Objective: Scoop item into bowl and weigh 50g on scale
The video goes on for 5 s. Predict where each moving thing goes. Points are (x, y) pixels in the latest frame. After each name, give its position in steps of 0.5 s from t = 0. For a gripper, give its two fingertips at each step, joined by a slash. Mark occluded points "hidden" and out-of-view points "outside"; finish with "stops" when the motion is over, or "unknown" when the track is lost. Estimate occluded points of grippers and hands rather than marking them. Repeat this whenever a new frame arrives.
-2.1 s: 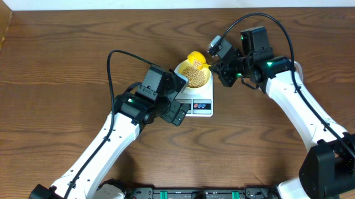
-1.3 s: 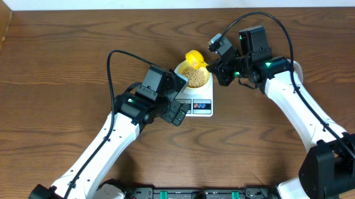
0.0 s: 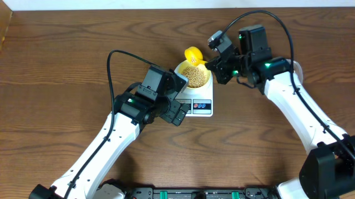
yellow measuring scoop: (199, 59) (200, 57) (202, 58) (203, 60) (202, 64) (201, 66) (202, 65) (198, 68) (195, 72) stops
robot's right gripper: (207, 65)/(207, 65) (208, 64)/(208, 64) (209, 65)/(209, 65) (210, 67)/(210, 67) (207, 70)/(207, 70) (206, 71)/(206, 71) (207, 71)/(207, 71) (207, 73)/(207, 73) (205, 79)/(205, 79) (201, 84)/(201, 84) (200, 84)/(200, 84)

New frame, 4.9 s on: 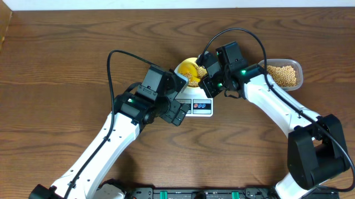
yellow measuring scoop: (193, 74) (196, 74) (202, 65) (201, 63) (201, 60) (207, 54) (232, 44) (268, 42) (269, 48) (269, 53) (269, 58)
robot's right gripper: (200, 84)/(200, 84) (202, 83)/(202, 83) (208, 73)/(208, 73) (208, 72)/(208, 72) (208, 71)/(208, 71) (212, 66)/(212, 66) (237, 55)/(237, 55) (271, 55)/(271, 55) (273, 60)/(273, 60) (271, 66)/(271, 66) (271, 67)/(271, 67)

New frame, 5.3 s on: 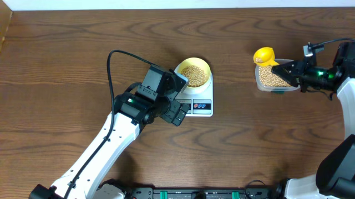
yellow measuring scoop: (270, 61) (277, 70) (280, 79) (291, 77) (288, 77) (284, 79) (284, 83) stops
robot's right gripper: (273, 69)/(273, 69) (279, 73)/(279, 73) (279, 90)/(279, 90) (291, 82)/(291, 82) (287, 84)/(287, 84) (281, 82)/(285, 83) (273, 82)/(292, 84) (281, 74)/(307, 78) (288, 101)/(319, 105) (286, 111)/(321, 116) (286, 111)/(321, 116)

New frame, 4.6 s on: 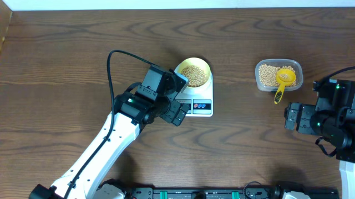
robot's right gripper: (286, 111)/(321, 116) (286, 111)/(321, 116) (286, 111)/(321, 116) (288, 112)/(319, 116) (288, 115)/(323, 120) (290, 127)/(327, 133) (290, 120)/(329, 122) (281, 117)/(319, 115) (272, 114)/(307, 112) (269, 108)/(304, 106) (267, 110)/(300, 108)

